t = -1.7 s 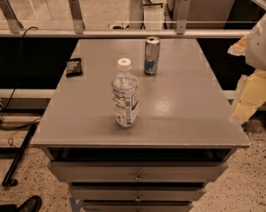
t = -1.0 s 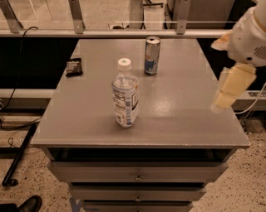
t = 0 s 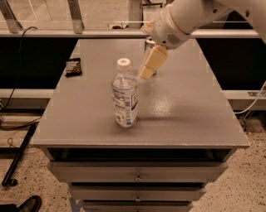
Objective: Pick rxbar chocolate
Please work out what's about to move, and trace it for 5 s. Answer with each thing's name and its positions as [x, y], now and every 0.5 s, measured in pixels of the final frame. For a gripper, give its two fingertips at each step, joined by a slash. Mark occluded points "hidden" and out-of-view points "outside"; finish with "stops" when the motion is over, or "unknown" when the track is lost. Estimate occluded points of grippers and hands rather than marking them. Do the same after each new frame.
robot gripper: [140, 80]/[142, 29] [128, 77]/[131, 29] [113, 75]/[120, 29] [96, 74]/[108, 31] [78, 74]/[93, 36] [64, 76]/[82, 42] [60, 76]/[78, 47] [63, 73]/[75, 54] [66, 71]/[74, 59] [68, 71]/[74, 61] [68, 70]/[74, 62]

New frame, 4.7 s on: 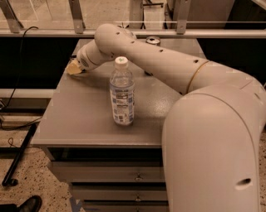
robot gripper: [68, 70]/[74, 62] [68, 70]/[74, 62] [68, 70]/[74, 62] [68, 70]/[74, 62] [68, 71]/[74, 61] [64, 75]/[78, 55] [64, 74]/[84, 46] [65, 69]/[85, 42] [66, 70]/[86, 43] [66, 72]/[86, 47] [66, 75]/[86, 50]

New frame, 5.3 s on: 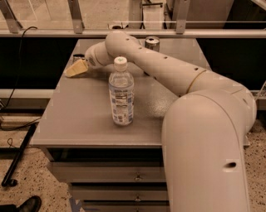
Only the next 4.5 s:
black rxbar chocolate bar: [79, 63] [79, 60] [80, 52] [87, 40] [104, 24] [120, 16] [126, 14] [126, 15] [128, 14] [129, 14]
robot gripper: [66, 74]/[84, 51] [69, 65]/[78, 54] [71, 55]/[76, 48] [78, 42]/[83, 36] [96, 26]/[101, 21] [116, 17]/[120, 12] [124, 16]/[128, 10] [127, 17]/[130, 11] [129, 15]/[132, 9] [132, 14]/[135, 8]

